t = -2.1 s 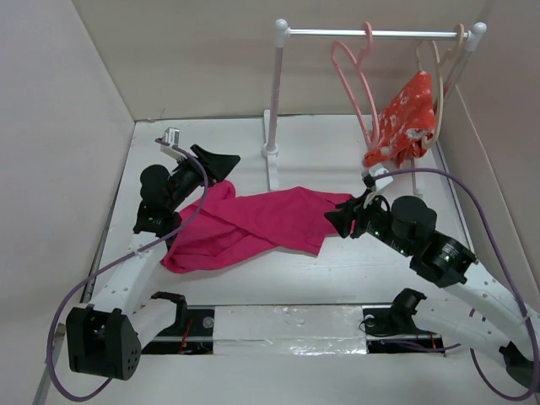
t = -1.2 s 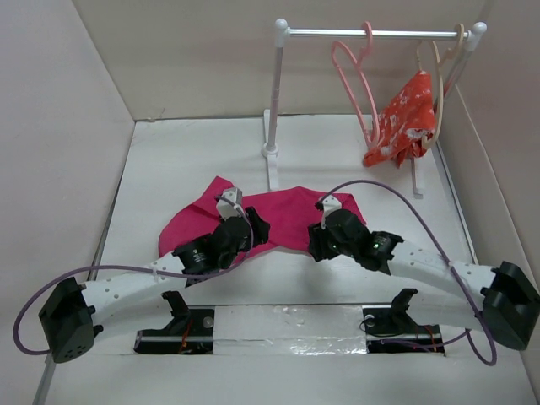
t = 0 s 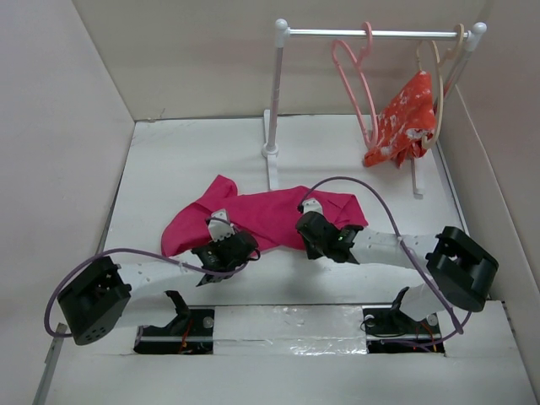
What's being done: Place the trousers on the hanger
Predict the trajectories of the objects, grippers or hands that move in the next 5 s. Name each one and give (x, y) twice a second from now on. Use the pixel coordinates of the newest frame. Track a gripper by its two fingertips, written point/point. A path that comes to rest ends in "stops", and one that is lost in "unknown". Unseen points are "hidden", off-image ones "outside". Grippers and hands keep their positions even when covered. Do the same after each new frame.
magenta trousers: (255, 221) (253, 235) (302, 231) (307, 228) (304, 226) (305, 226) (313, 224) (319, 226) stops
robot's left gripper: (238, 251)/(240, 250) (226, 239)/(228, 238) (243, 242)/(255, 241) (215, 222)/(241, 211) (185, 221)/(205, 205) (182, 203)/(201, 188) (205, 199)/(227, 187) (232, 225)/(249, 220) (247, 245)/(262, 243) (255, 226)/(257, 226) (219, 177)/(221, 176)
robot's right gripper: (308, 249)/(310, 248) (304, 228)/(304, 228) (372, 176)/(372, 176) (348, 172)/(369, 175) (244, 263)/(259, 245) (217, 246)/(218, 245) (283, 170)/(283, 170) (327, 204)/(327, 204) (334, 197)/(334, 197) (333, 197)/(333, 197) (320, 200)/(320, 200)

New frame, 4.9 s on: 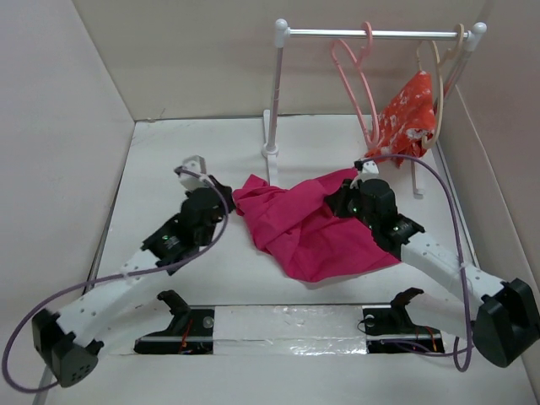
magenta trousers: (321, 226) (321, 226) (321, 226) (319, 222) (312, 217) (297, 219) (295, 214) (292, 213) (291, 213) (295, 214) (319, 223)
robot's left gripper: (228, 189)/(230, 188) (246, 236)/(256, 236) (251, 235)/(258, 235) (252, 226)/(254, 226) (198, 160)/(201, 159) (142, 131)/(145, 130) (180, 145)/(203, 136) (222, 223)/(244, 216) (225, 218)/(242, 210) (235, 209)/(237, 208) (202, 197)/(204, 196)
robot's right gripper: (324, 199)/(324, 199) (327, 197)/(327, 197) (331, 196)/(331, 196) (330, 197)/(330, 197) (306, 194)/(306, 194) (300, 189)/(313, 187) (370, 194)/(385, 204) (393, 200)/(406, 218) (386, 203)/(396, 215) (387, 208)/(387, 208) (431, 207)/(431, 207)

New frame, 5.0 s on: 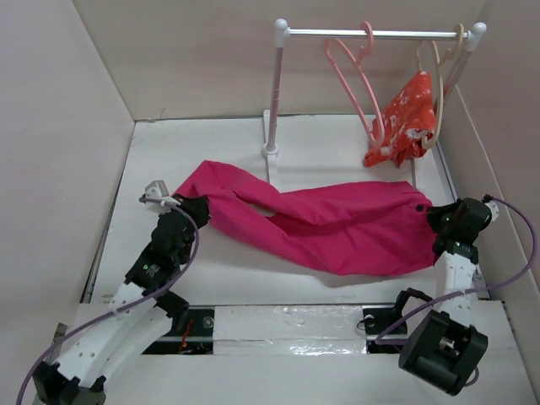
magenta trousers: (319, 223) (307, 222) (287, 239) (287, 239) (287, 239) (287, 239) (287, 239) (286, 238) (282, 235) (278, 231) (276, 230)
robot's left gripper: (202, 197)/(204, 196) (169, 198)/(171, 197) (136, 224)/(147, 212) (184, 213)/(203, 197) (203, 183)/(207, 180) (203, 196)/(212, 192) (203, 194)/(205, 193) (194, 176)/(197, 175) (170, 151)/(172, 149) (131, 135)/(134, 133) (127, 122)/(129, 119)
robot's right gripper: (431, 207)/(431, 207) (433, 211)/(435, 217) (393, 197)/(393, 197) (319, 223)/(319, 223) (316, 220)/(316, 220) (314, 222)/(314, 222) (316, 221)/(316, 221) (317, 221)/(317, 221) (318, 220)/(318, 220) (322, 218)/(322, 218) (327, 217)/(328, 217)

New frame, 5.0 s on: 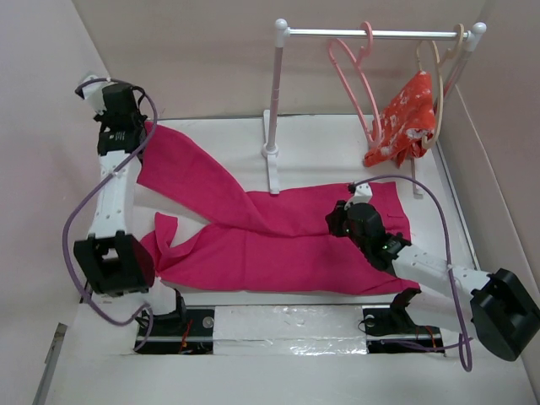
magenta trousers: (276, 230) (276, 232) (276, 233) (275, 237) (280, 234) (283, 231) (283, 225) (283, 225) (283, 225) (281, 224) (289, 227)
robot's left gripper: (125, 119)/(128, 117) (126, 136)/(128, 133) (132, 155)/(134, 153) (124, 160)/(126, 157) (119, 164)/(121, 161) (132, 165)/(133, 162) (124, 167)/(142, 143) (220, 159)/(227, 155) (299, 239)/(317, 243) (287, 223)/(300, 227) (275, 218)/(287, 220)
robot's right gripper: (326, 216)/(330, 216) (292, 190)/(309, 187) (285, 188)/(299, 184) (296, 202)/(296, 202) (315, 183)/(315, 183) (319, 163)/(319, 163) (304, 146)/(324, 148) (365, 178)/(365, 178) (403, 192)/(415, 208) (398, 202)/(400, 204) (421, 203)/(421, 203)

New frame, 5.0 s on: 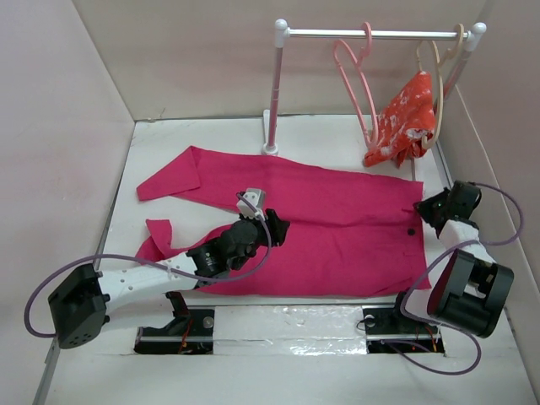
magenta trousers: (289, 227) (301, 225) (304, 224) (304, 224) (304, 224) (301, 223) (298, 222) (297, 221) (297, 221) (299, 221) (310, 216)
robot's left gripper: (275, 219)/(288, 221) (241, 202)/(256, 200) (223, 183)/(230, 180) (219, 189)/(228, 187) (217, 183)/(224, 182) (208, 178)/(211, 177) (139, 139)/(161, 122) (170, 142)/(173, 140) (150, 158)/(157, 155) (163, 168)/(175, 163) (186, 186)/(200, 179)
robot's right gripper: (417, 204)/(417, 204) (412, 181)/(424, 196) (340, 213)/(340, 213) (315, 216)/(318, 215) (309, 221)/(312, 220) (309, 222)/(313, 221) (305, 226)/(308, 225) (238, 254)/(250, 241) (179, 261)/(194, 242) (206, 242)/(206, 242) (268, 241)/(268, 241)

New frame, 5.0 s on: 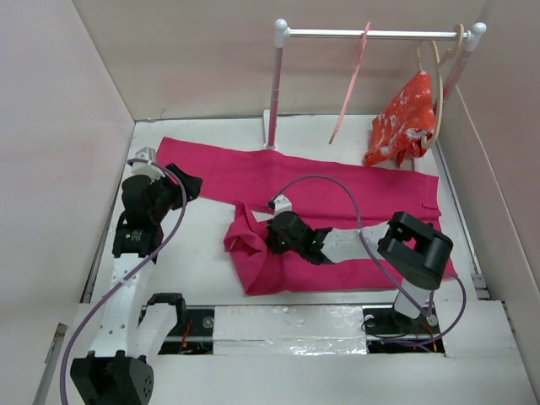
magenta trousers: (310, 216) (311, 216) (311, 216) (311, 216) (311, 216) (311, 216) (311, 216) (311, 216) (311, 215) (301, 214) (289, 213)
robot's left gripper: (186, 186)/(200, 180) (223, 220)/(238, 214) (235, 258)/(250, 249) (236, 270)/(251, 254) (232, 265)/(244, 251) (223, 246)/(228, 238) (221, 249)/(228, 238) (225, 252)/(233, 240) (226, 234)/(227, 232) (166, 204)/(167, 202) (109, 198)/(110, 196)
robot's right gripper: (268, 241)/(268, 241) (282, 241)/(282, 241) (286, 245)/(286, 245) (286, 247)/(286, 247) (285, 249)/(285, 249) (285, 250)/(285, 250) (285, 250)/(285, 250) (284, 250)/(284, 250) (283, 250)/(284, 250) (288, 218)/(297, 216) (350, 220)/(358, 224)

